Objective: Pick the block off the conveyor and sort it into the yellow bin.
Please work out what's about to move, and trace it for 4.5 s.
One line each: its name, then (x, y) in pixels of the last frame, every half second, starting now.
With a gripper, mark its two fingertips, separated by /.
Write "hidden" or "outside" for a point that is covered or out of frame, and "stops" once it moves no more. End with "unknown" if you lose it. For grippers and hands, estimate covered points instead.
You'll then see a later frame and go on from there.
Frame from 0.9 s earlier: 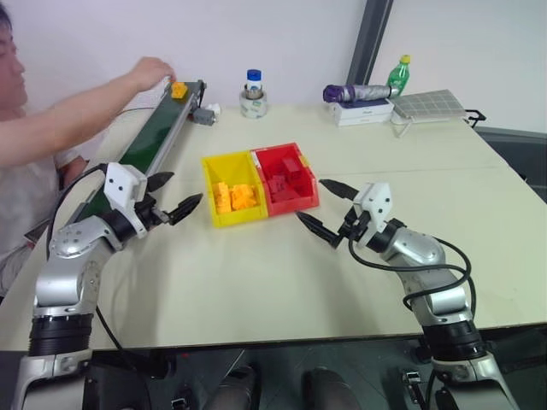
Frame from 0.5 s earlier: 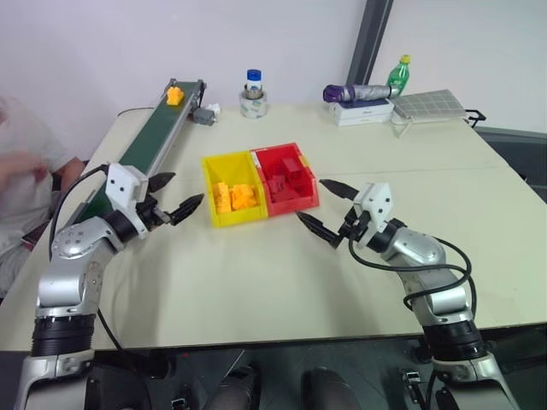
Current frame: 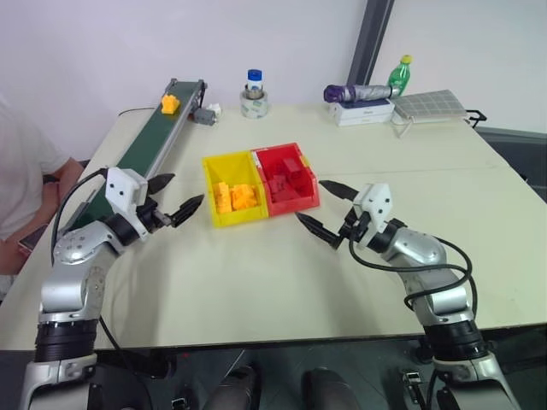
yellow toy block: (170, 104) (163, 114) (159, 124) (151, 135) (142, 148) (131, 162) (120, 177) (108, 184) (212, 163) (229, 180)
left gripper: (175, 174)/(204, 195) (147, 177)/(179, 192) (101, 183)/(139, 195) (72, 204)/(111, 210) (50, 222)/(92, 220) (68, 209)/(104, 208) (86, 196)/(115, 195) (96, 180)/(120, 180) (201, 159)/(224, 159) (200, 148)/(236, 147)
right gripper: (319, 181)/(295, 213) (317, 180)/(294, 213) (313, 181)/(290, 214) (310, 182)/(288, 214) (307, 182)/(285, 214) (308, 183)/(286, 215) (309, 184)/(287, 216) stops

